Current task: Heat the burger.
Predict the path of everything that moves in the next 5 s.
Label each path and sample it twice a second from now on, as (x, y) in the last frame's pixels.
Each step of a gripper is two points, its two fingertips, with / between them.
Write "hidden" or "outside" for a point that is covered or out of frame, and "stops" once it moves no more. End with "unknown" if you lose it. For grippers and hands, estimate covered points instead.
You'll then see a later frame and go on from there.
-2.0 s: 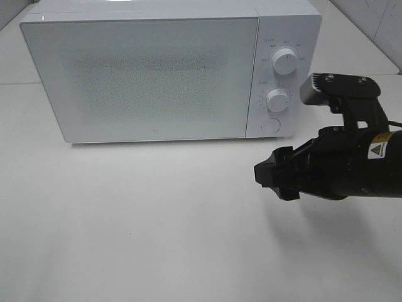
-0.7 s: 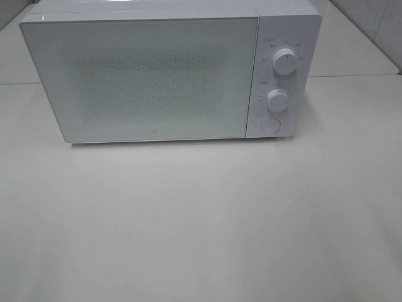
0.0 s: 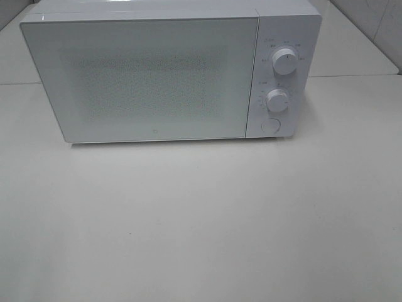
right gripper: outside outside outside outside outside (393, 73)/(394, 91) (365, 101)/(367, 106) (333, 118)/(334, 123) (296, 124)/(297, 130) (279, 128)/(281, 133) (268, 123)/(270, 128)

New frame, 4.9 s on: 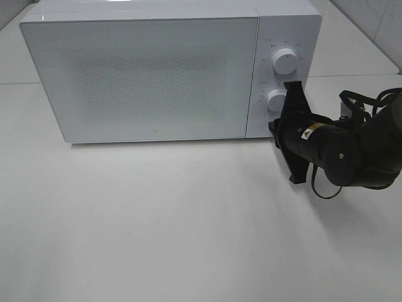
white microwave door: (146, 81) (146, 81) (144, 88) (142, 96) (133, 107) (114, 123) (94, 138) (83, 148) stops
right gripper: (269, 123)/(270, 128) (267, 122)/(268, 127) (266, 122)/(268, 127) (266, 123)/(267, 128) (267, 122)/(268, 127) (270, 119)/(271, 124) (273, 116)/(274, 121) (272, 120)/(274, 125) (270, 123)/(270, 130) (275, 115)/(273, 128) (288, 125)/(286, 136)

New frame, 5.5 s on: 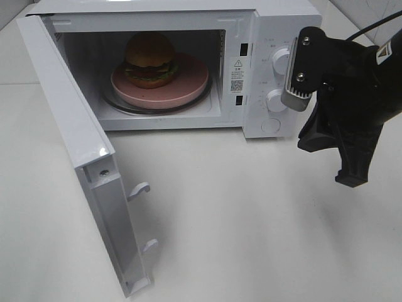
pink plate: (160, 80) (160, 80) (160, 80) (160, 80) (160, 80) (160, 80) (160, 80) (160, 80) (167, 81) (169, 85) (170, 91)
burger: (150, 60) (150, 60) (150, 60) (150, 60) (150, 60) (150, 60) (150, 60) (150, 60) (168, 60) (175, 61) (172, 65)
right gripper: (300, 135)/(298, 145) (330, 127)/(311, 169) (308, 117)/(294, 158) (253, 104)/(251, 142) (207, 93)/(208, 129) (183, 86)/(183, 120) (176, 85)/(175, 117) (176, 89)/(175, 113) (177, 96)/(176, 109) (178, 101)/(177, 111) (185, 104)/(183, 114)

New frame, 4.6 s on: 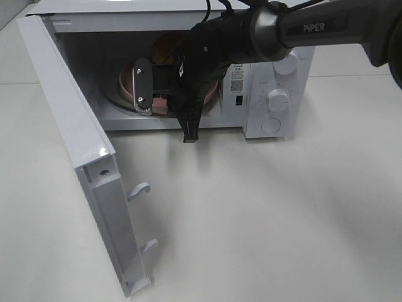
pink plate: (169, 86) (170, 93) (169, 99) (171, 105) (177, 111) (197, 120) (227, 131) (259, 138) (308, 130) (368, 130) (395, 136)
burger: (175, 62) (171, 65) (167, 70) (168, 75) (172, 80) (192, 87) (223, 93) (255, 95) (305, 84) (365, 85) (394, 92)
right gripper: (178, 102)/(178, 111) (187, 104)/(185, 115) (193, 109)/(189, 120) (205, 114)/(200, 125) (218, 118)/(212, 130) (245, 128)/(238, 141) (283, 142)/(274, 156) (322, 153)/(311, 170) (373, 151)/(360, 171) (398, 156)/(396, 178) outside

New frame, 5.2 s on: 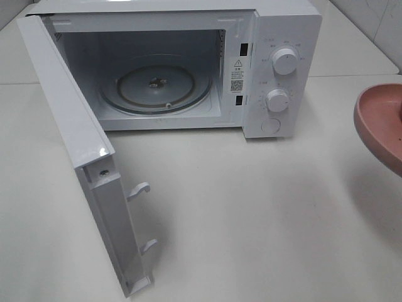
pink plate: (401, 138) hidden hidden hidden hidden (401, 209) stops
right gripper: outside outside outside (401, 190)/(401, 206) (401, 194)/(400, 209) (397, 198)/(394, 214) (399, 196)/(396, 219) outside outside outside outside

